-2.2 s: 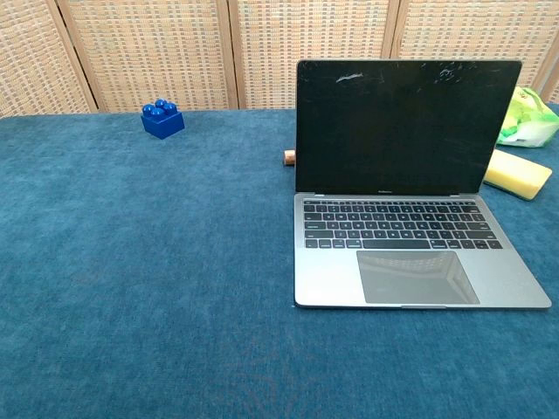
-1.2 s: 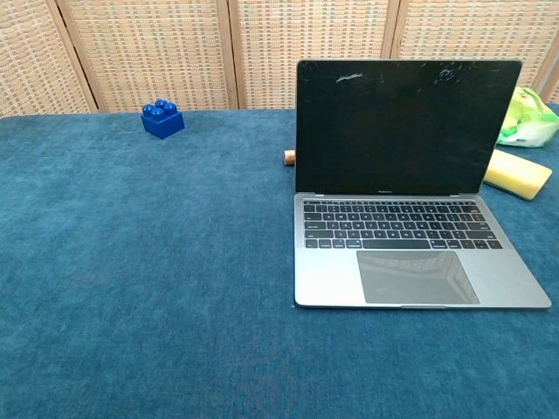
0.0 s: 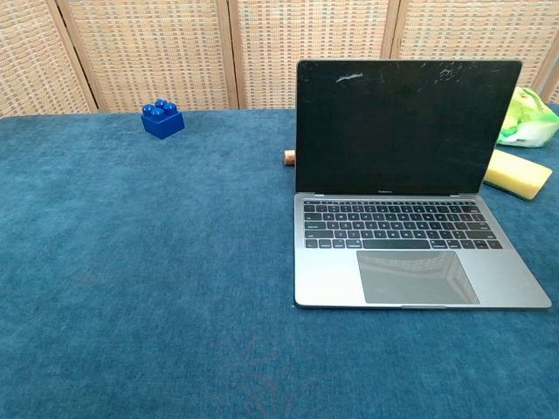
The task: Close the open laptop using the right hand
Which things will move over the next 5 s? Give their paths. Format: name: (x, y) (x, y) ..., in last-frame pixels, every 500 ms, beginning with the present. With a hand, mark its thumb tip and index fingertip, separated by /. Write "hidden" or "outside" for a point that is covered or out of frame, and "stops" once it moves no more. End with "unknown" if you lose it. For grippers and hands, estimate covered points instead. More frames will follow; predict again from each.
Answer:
right robot hand: outside outside (485, 1)/(436, 2) (469, 9)/(418, 11) (472, 26)/(424, 26) (465, 34)/(418, 34) (457, 36)/(414, 39) (455, 39)/(417, 52) (454, 46)/(421, 65) (461, 46)/(428, 68) (477, 54)/(443, 73)

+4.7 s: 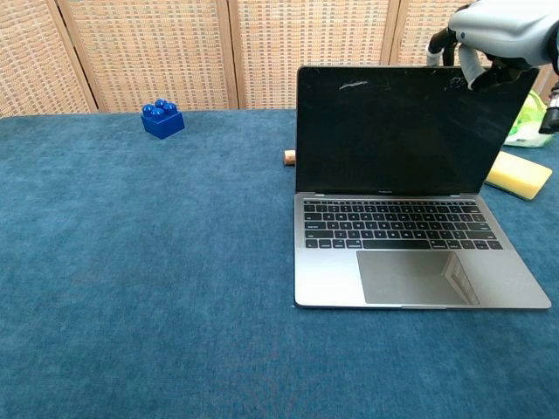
silver laptop: (412, 187) (413, 190) (415, 195) (416, 203) (417, 209) (417, 222) (416, 238) (415, 249) stops
right robot hand: (466, 47)/(432, 69) (485, 57)/(450, 76) (507, 59)/(467, 84) (521, 82)/(480, 102) (534, 96)/(491, 115) (548, 121)/(503, 140) (557, 151)/(511, 169) (556, 182)/(509, 199) (551, 212)/(506, 221) (543, 243)/(500, 241) (535, 255)/(494, 263)

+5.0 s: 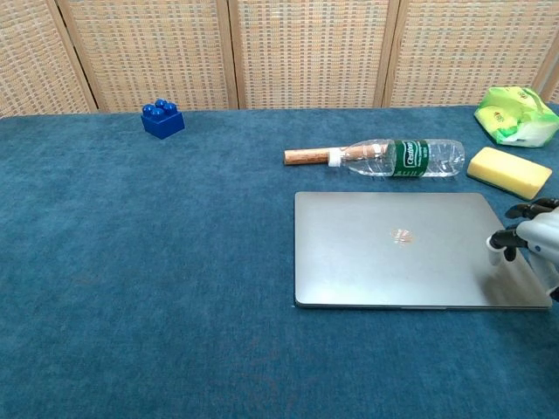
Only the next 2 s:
right robot hand: (535, 255)/(494, 263) (557, 175)/(522, 169) outside outside outside

